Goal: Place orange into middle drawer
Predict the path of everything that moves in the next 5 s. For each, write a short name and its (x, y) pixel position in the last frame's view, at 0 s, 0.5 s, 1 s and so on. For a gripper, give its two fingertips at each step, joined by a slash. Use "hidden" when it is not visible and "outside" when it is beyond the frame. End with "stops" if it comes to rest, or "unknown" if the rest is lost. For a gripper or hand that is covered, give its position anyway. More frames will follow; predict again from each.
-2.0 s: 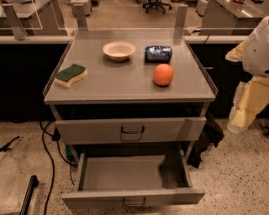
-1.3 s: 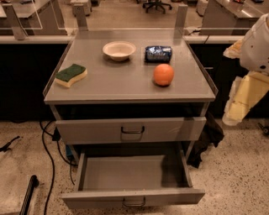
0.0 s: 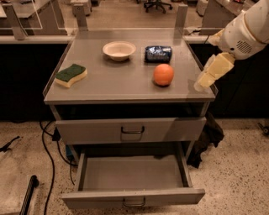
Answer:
robot gripper: (198, 88)/(209, 40) (185, 86)/(199, 41) (177, 86)/(191, 43) (171, 88)/(186, 46) (167, 88)/(183, 50) (163, 88)/(180, 53) (160, 87)/(178, 55) (158, 87)/(176, 57) (157, 85)/(172, 60) (155, 82)/(167, 63) (155, 81)/(165, 65)

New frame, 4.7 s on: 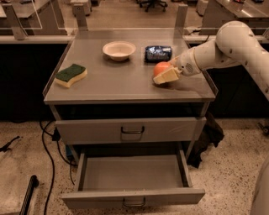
orange: (164, 72) (164, 73) (165, 72) (167, 71) (166, 74) (166, 79) (170, 86) (170, 97) (164, 110) (160, 121) (160, 136)
robot gripper: (155, 81)/(165, 65) (155, 81)/(165, 65) (157, 80)/(167, 64) (159, 80)/(169, 63) (158, 84)/(167, 66) (158, 90)/(167, 70) (162, 99)/(171, 76) (162, 112)/(170, 87) (156, 125)/(163, 99) (153, 135)/(158, 109) (154, 149)/(158, 125)

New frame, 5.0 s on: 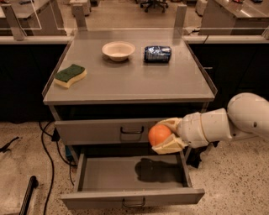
orange: (160, 136) (161, 155) (160, 160) (161, 166) (160, 169) (157, 170) (153, 169) (149, 169) (146, 168) stops
robot gripper: (154, 149)/(158, 125) (155, 167)/(158, 145) (154, 172)/(158, 150) (156, 178)/(159, 157) (155, 180)/(158, 160) (152, 180)/(156, 161) (149, 180)/(151, 161) (145, 179)/(148, 161) (142, 178)/(145, 160) stops

